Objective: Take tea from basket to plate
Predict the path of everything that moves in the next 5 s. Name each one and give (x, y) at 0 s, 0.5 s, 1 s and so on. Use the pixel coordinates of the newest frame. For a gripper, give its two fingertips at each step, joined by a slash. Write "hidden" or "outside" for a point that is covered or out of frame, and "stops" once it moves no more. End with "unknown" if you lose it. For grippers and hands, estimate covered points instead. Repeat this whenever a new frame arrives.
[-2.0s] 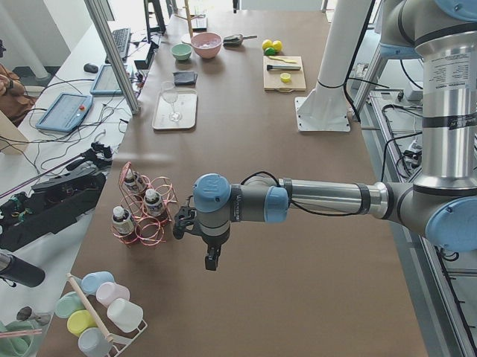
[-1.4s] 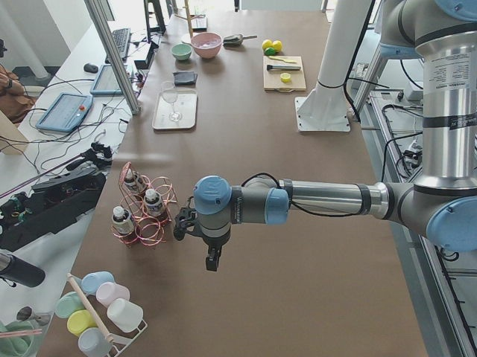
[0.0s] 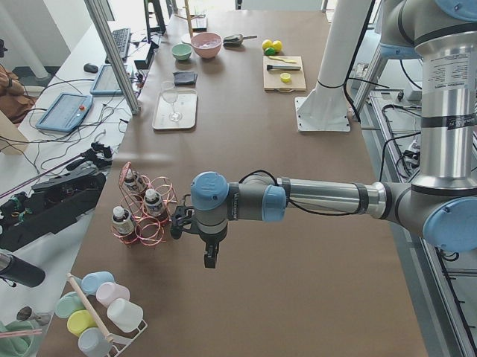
robot's left gripper: (213, 263)/(218, 235) (211, 261)/(214, 233) (211, 260)/(214, 233) (211, 260)/(214, 233) (212, 261)/(215, 234) (212, 260)/(215, 233) (204, 249)/(196, 223) (183, 227)/(164, 207) (164, 204)/(138, 191) (146, 191)/(117, 182) (141, 182)/(114, 174)
robot's right gripper: (241, 9)/(242, 3) (241, 9)/(242, 3) (240, 8)/(241, 2) (239, 9)/(240, 4) (237, 10)/(236, 5) (231, 21)/(226, 17) (229, 34)/(220, 31) (230, 47)/(218, 45) (229, 52)/(216, 51) (224, 55)/(209, 53) (227, 52)/(211, 50)

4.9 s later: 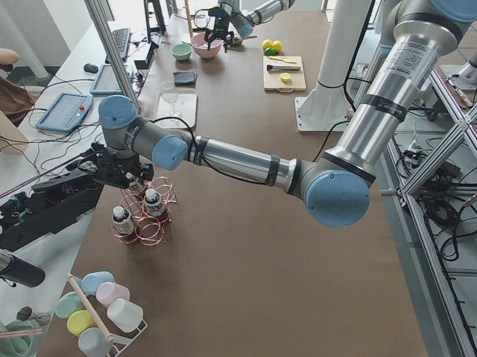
copper wire basket: (145, 208) (145, 208) (146, 207) (153, 195) (159, 183) (170, 169) (210, 138) (225, 123) (239, 108) (245, 102) (246, 101)
tea bottle with white cap: (136, 185) (136, 185) (136, 184) (143, 172) (150, 160) (161, 147) (198, 121) (213, 106) (228, 92) (234, 86) (234, 85)
tea bottle with white cap: (124, 225) (124, 225) (125, 224) (133, 211) (141, 197) (154, 182) (196, 151) (212, 134) (228, 118) (235, 111) (236, 109)
tea bottle with white cap: (156, 207) (156, 207) (157, 205) (164, 193) (171, 180) (183, 164) (220, 132) (233, 117) (246, 102) (252, 96) (253, 95)
robot's left gripper: (142, 184)/(115, 176) (136, 179)/(109, 172) (137, 181)/(112, 174) (138, 182)/(118, 178) (133, 171)/(126, 169) (160, 128)/(153, 127) (199, 98)/(193, 97) (223, 76)/(217, 76) (237, 68)/(232, 68) (244, 67)/(240, 67) (245, 65)/(241, 65)
robot's right gripper: (226, 53)/(210, 51) (234, 53)/(218, 52) stops

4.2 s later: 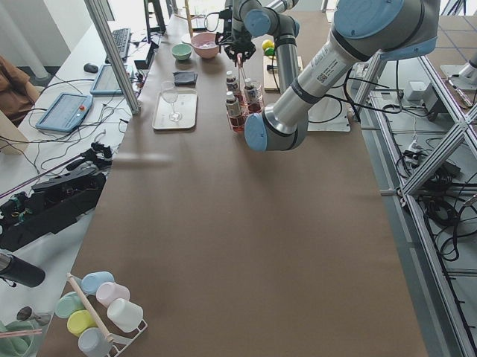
robot's right gripper: (238, 53)/(222, 53) (238, 53)/(222, 53) (238, 53)/(222, 53) (239, 53)/(222, 52) (240, 54)/(223, 53) (241, 56)/(224, 55) (246, 62)/(229, 61) (248, 67)/(231, 66) (242, 71)/(226, 70) (239, 73)/(228, 72) (239, 74)/(233, 73)

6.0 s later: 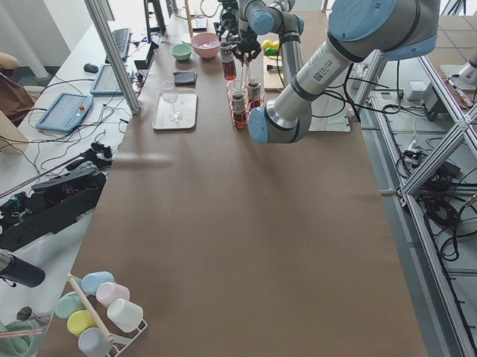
copper wire basket: (246, 100) (244, 98) (242, 97) (231, 94) (209, 120) (188, 146) (161, 180) (147, 201) (148, 206) (150, 210) (151, 212)
tea bottle with white cap: (228, 61) (207, 61) (187, 62) (175, 69) (177, 74) (178, 80) (178, 83) stops
tea bottle with white cap: (238, 109) (236, 107) (233, 106) (221, 105) (195, 132) (170, 159) (138, 194) (122, 217) (125, 223) (128, 230) (129, 232)
tea bottle with white cap: (254, 94) (253, 93) (250, 92) (239, 92) (218, 117) (196, 143) (168, 176) (154, 198) (156, 204) (158, 209) (160, 212)
robot's left gripper: (247, 67)/(243, 67) (247, 67)/(242, 67) (241, 63)/(237, 63) (233, 61)/(228, 61) (218, 75)/(213, 74) (184, 104)/(178, 103) (142, 147)/(136, 146) (131, 177)/(124, 176) (128, 187)/(121, 186) (130, 195)/(123, 194) (136, 193)/(117, 190)
robot's right gripper: (227, 40)/(220, 40) (211, 33)/(205, 32) (184, 47)/(179, 45) (171, 53)/(167, 50) (170, 60)/(168, 57) (174, 66)/(172, 63) (175, 67)/(172, 63) (179, 66)/(172, 58) (178, 61)/(169, 54) (183, 65)/(175, 59) (194, 56)/(189, 50)

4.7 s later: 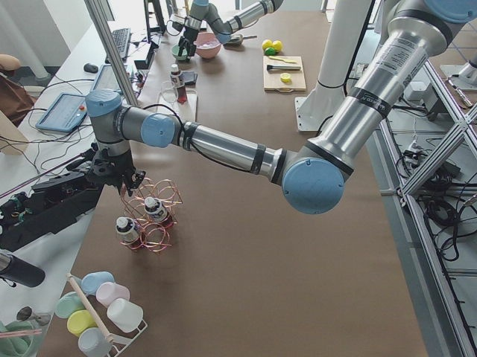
robot's left gripper: (131, 195)/(123, 194) (138, 188)/(112, 184) (156, 191)/(130, 181) (187, 222)/(173, 200) (204, 246)/(200, 221) (218, 262)/(215, 235) (220, 266)/(223, 239) stops
robot's right gripper: (187, 62)/(180, 56) (201, 48)/(196, 42) (217, 32)/(215, 27) (229, 22)/(229, 17) (233, 19)/(234, 13) (234, 17)/(236, 11) (234, 16)/(237, 9) (234, 15)/(236, 9) stops

